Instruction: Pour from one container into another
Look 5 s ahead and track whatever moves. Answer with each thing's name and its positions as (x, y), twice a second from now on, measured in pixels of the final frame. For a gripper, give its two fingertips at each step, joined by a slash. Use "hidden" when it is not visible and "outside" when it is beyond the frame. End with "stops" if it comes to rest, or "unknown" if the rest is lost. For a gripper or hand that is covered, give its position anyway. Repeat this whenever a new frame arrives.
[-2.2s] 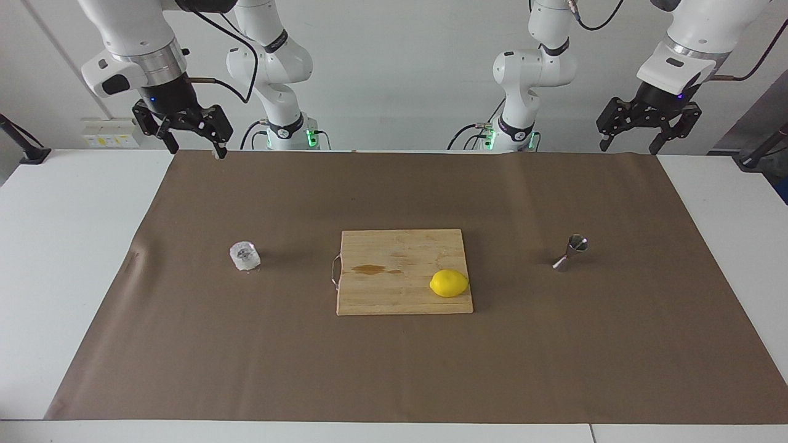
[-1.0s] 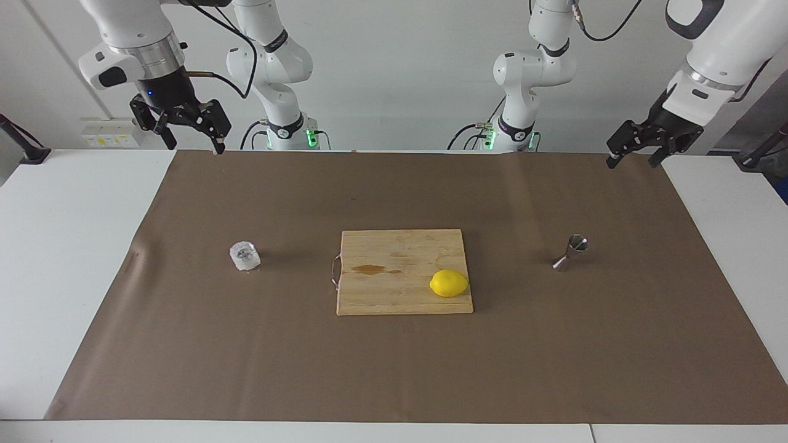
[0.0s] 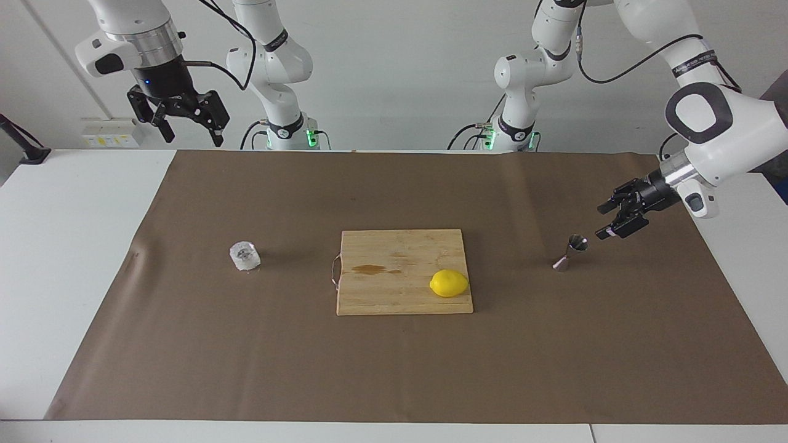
robot's left gripper: (602, 235)/(603, 212) (605, 246)/(589, 218) (602, 250)/(576, 225) (595, 250)/(569, 225) (590, 252)/(564, 228) (591, 253)/(565, 229) (588, 252)/(566, 232) (590, 254)/(567, 234) (587, 255)/(564, 235) (583, 253)/(568, 241) (585, 253)/(570, 240)

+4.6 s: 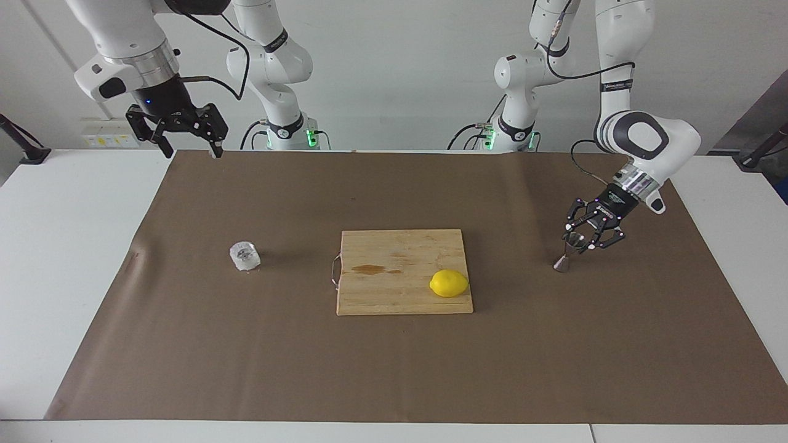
metal jigger: (568, 253) (571, 251) (518, 242) (439, 240) (395, 242) (390, 252) stops
robot's left gripper: (583, 253)/(568, 241) (588, 252)/(572, 238) (536, 244)/(522, 227) (452, 242)/(438, 226) (403, 245)/(390, 232) (397, 255)/(384, 242) (398, 260)/(383, 246) (404, 260)/(378, 238) (423, 248)/(402, 220) (481, 242)/(479, 214) (528, 240)/(547, 219)
robot's right gripper: (172, 154)/(218, 154) (172, 154)/(218, 154) (172, 154)/(218, 154) (172, 154)/(218, 154) (172, 154)/(218, 154) (172, 154)/(218, 154) (173, 154)/(219, 154) (175, 156)/(220, 156) (184, 179)/(230, 170) (195, 203)/(234, 182) (219, 232)/(241, 203)

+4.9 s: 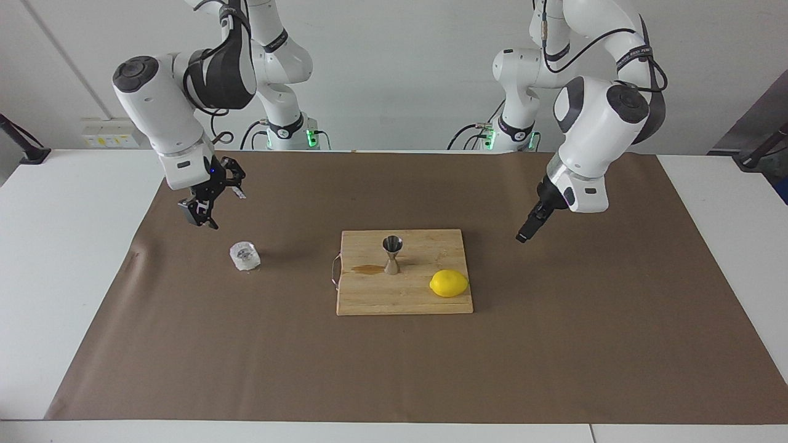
small clear glass: (245, 256) (245, 256) (245, 256) (245, 256) (246, 256) (247, 256) (254, 252) (273, 245) (306, 238) (335, 229) (360, 221)
robot's left gripper: (523, 240)/(539, 217) (559, 227)/(594, 222) (580, 199)/(623, 204) (591, 159)/(637, 165) stops
robot's right gripper: (216, 227)/(241, 198) (222, 256)/(236, 226) (226, 264)/(235, 235) (238, 268)/(245, 240) (242, 272)/(249, 246) (247, 268)/(251, 254) (251, 266)/(256, 251) (272, 259)/(278, 243) (303, 252)/(310, 236) (330, 243)/(336, 227) (353, 233)/(358, 217)

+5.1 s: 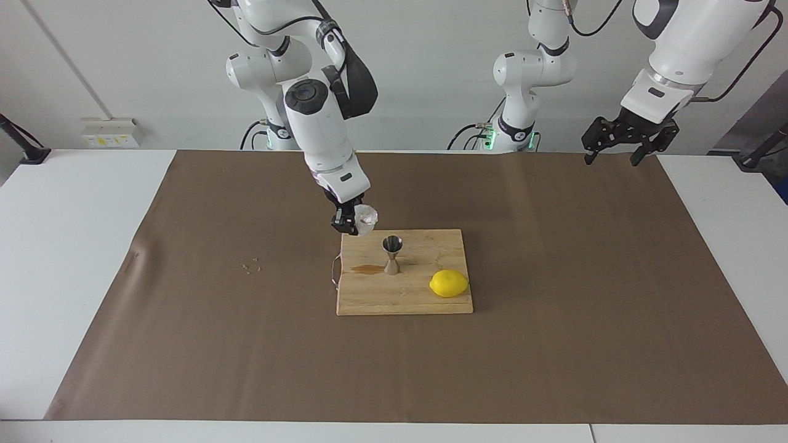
small clear glass: (363, 220) (373, 226) (371, 229) (370, 232) (373, 235) (374, 240) stops
robot's right gripper: (355, 233)/(360, 217) (363, 239)/(367, 223) (365, 243)/(369, 227) (360, 242)/(362, 227) (365, 247)/(365, 232) (366, 251)/(366, 236) stops

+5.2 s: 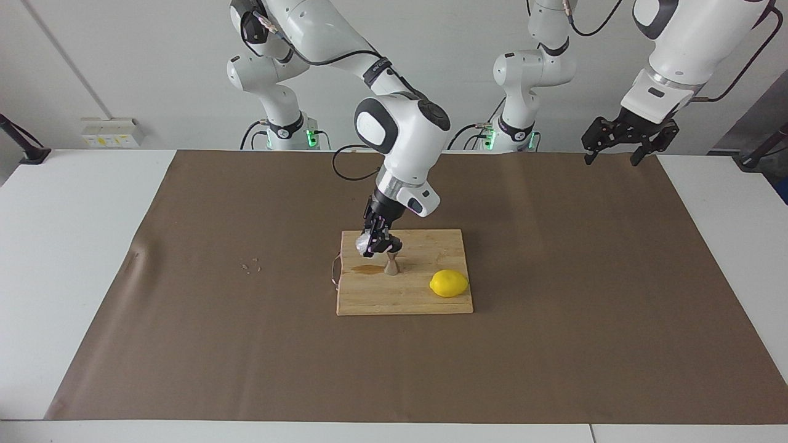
small clear glass: (373, 244) (377, 239) (373, 241) (361, 240) (340, 246) (319, 254) (286, 260) (254, 260) stops
robot's right gripper: (368, 255)/(365, 240) (372, 251)/(369, 236) (367, 252)/(365, 237) (355, 251)/(355, 235) (331, 259)/(333, 241) (312, 268)/(314, 251) (283, 275)/(287, 257) (251, 272)/(255, 257) (251, 270)/(255, 255) (249, 273)/(255, 249) (243, 269)/(253, 240)

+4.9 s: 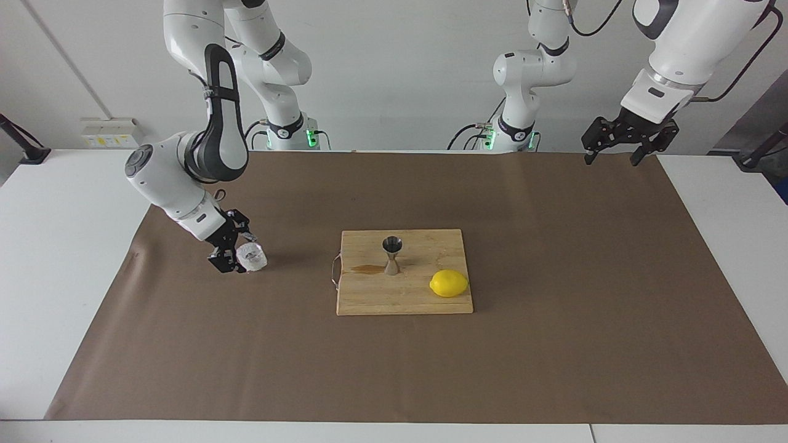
robot's right gripper: (245, 271)/(254, 242) (233, 252)/(249, 223) (229, 228)/(261, 205) (216, 198)/(260, 191) (222, 177)/(263, 183) (222, 168)/(263, 175) (216, 169)/(256, 176) (201, 169)/(240, 178) stops

